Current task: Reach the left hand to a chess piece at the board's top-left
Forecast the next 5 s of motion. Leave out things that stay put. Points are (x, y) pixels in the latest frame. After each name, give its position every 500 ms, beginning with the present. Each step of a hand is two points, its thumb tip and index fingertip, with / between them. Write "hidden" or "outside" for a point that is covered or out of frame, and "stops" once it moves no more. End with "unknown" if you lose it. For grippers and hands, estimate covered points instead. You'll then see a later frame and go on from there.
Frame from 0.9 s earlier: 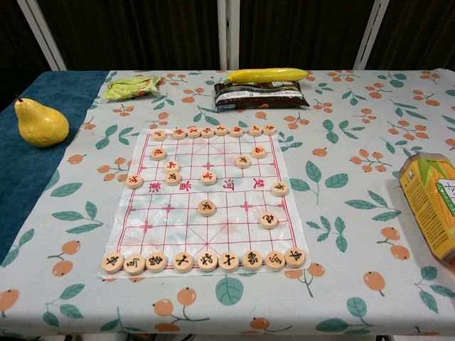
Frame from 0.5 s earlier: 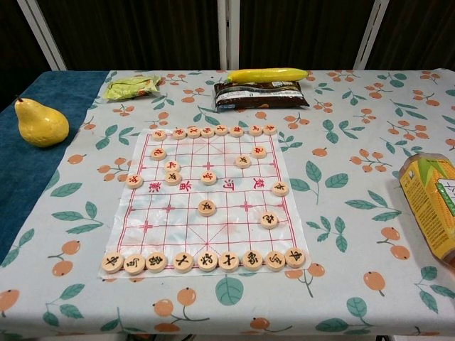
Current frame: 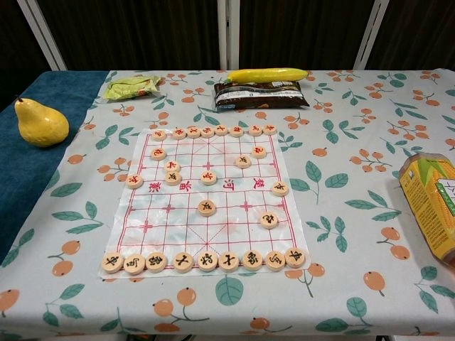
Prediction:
round wooden chess piece with black character: (173, 178) (173, 178) (173, 178) (173, 178) (173, 178) (173, 178) (173, 178) (172, 178) (178, 165) (179, 164) (175, 161)
left robot hand: outside (122, 173)/(160, 113) (142, 183)/(175, 135) (161, 193)/(188, 156) (165, 192)/(187, 165) (169, 189)/(185, 168) (170, 188)/(183, 172) (171, 187)/(181, 173) (178, 174)/(187, 160) (179, 171)/(187, 158) (175, 168)/(183, 155)

